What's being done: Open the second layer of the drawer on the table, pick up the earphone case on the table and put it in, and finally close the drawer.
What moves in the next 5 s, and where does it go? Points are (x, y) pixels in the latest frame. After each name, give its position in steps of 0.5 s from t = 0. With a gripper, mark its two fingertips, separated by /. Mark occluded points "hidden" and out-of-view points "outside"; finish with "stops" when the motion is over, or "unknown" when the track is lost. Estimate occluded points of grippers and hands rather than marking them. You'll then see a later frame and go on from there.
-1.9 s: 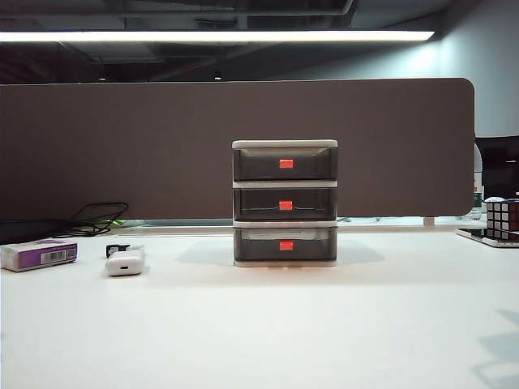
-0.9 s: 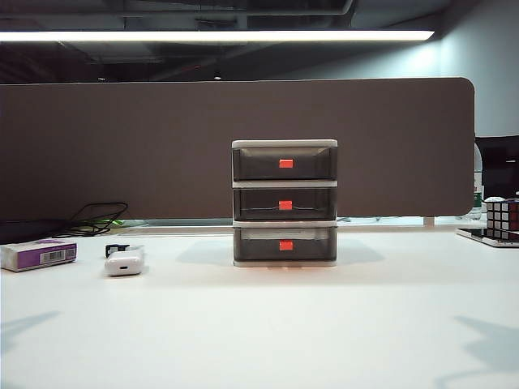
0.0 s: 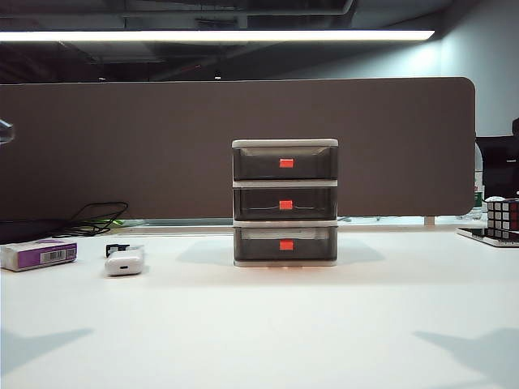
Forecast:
robot's left gripper: (2, 128)/(4, 124) (39, 121)/(42, 117) (172, 130)/(176, 128) (224, 130)/(230, 126) (263, 171)/(280, 165) (276, 210)/(308, 206) (267, 205)/(299, 200) (278, 207)/(309, 202) (276, 206)/(307, 201) (275, 213)/(305, 209) (276, 207)/(306, 203)
robot's right gripper: (517, 127)/(517, 127) (496, 97)/(496, 97) (478, 68)/(478, 68) (414, 80)/(414, 80) (344, 102)/(344, 102) (309, 96)/(309, 96) (270, 115)/(270, 115) (270, 130)/(270, 130) (289, 148)/(289, 148) stops

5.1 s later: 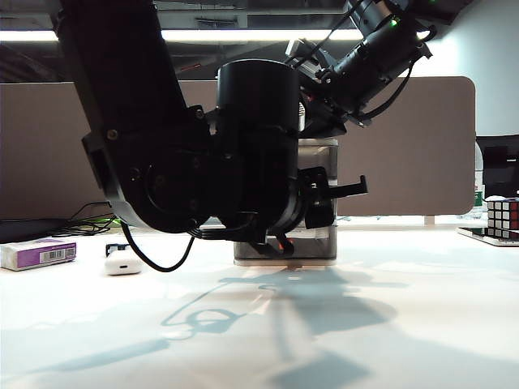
translucent drawer with red handle: (285, 203) (285, 203) (286, 203) (291, 204) (301, 204) (304, 206) (311, 208) stops
three-tier plastic drawer cabinet: (285, 203) (285, 203) (286, 203) (290, 203) (297, 203) stops
robot's left gripper: (275, 207)/(305, 203) (278, 206)/(294, 204) (283, 206)/(295, 204) (289, 205)/(294, 204) (312, 209)/(317, 209) (304, 211)/(309, 210) (320, 213)/(326, 213) (258, 179)/(303, 175) (113, 96)/(147, 84) (18, 138)/(68, 126) (98, 202)/(123, 200)

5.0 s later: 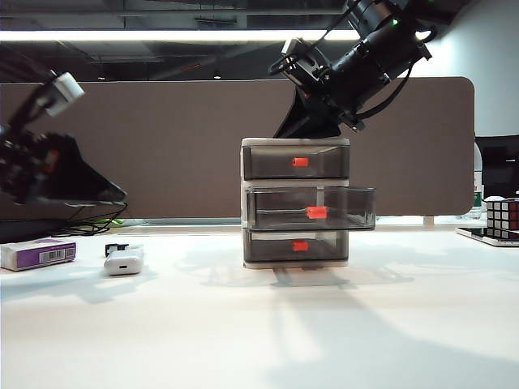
white earphone case: (125, 263) (125, 263) (125, 263) (126, 263) (133, 263) (130, 225) (174, 138) (266, 128) (286, 147) (274, 203) (276, 212)
robot's left gripper: (93, 199)/(121, 196) (109, 237)/(124, 245) (120, 262)/(131, 271) (135, 263)/(142, 274) (140, 266)/(145, 275) (132, 245)/(140, 252) (189, 126)/(196, 129) (282, 111)/(301, 111) (294, 130)/(317, 133) (291, 131)/(309, 132) (285, 136)/(286, 135)

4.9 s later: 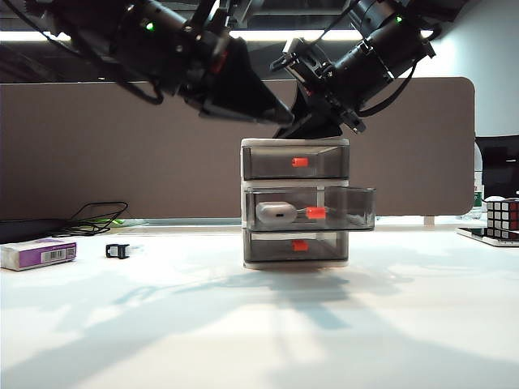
translucent drawer with red handle: (310, 208) (308, 208) (302, 205) (298, 203) stops
robot's left gripper: (288, 118)/(290, 117) (282, 213)/(283, 212) (281, 211)/(283, 212) (279, 182)/(282, 182) (295, 159)/(297, 159) (271, 209)/(274, 209) (162, 68)/(165, 68) outside outside/(2, 102) outside outside
robot's right gripper: (282, 153)/(282, 153) (282, 153)/(282, 153) (283, 153)/(283, 153) (283, 153)/(283, 153) (283, 154)/(283, 154) (283, 154)/(283, 154) (301, 73)/(301, 73) (379, 49)/(379, 49) (476, 126)/(476, 126) (501, 190)/(501, 190) outside

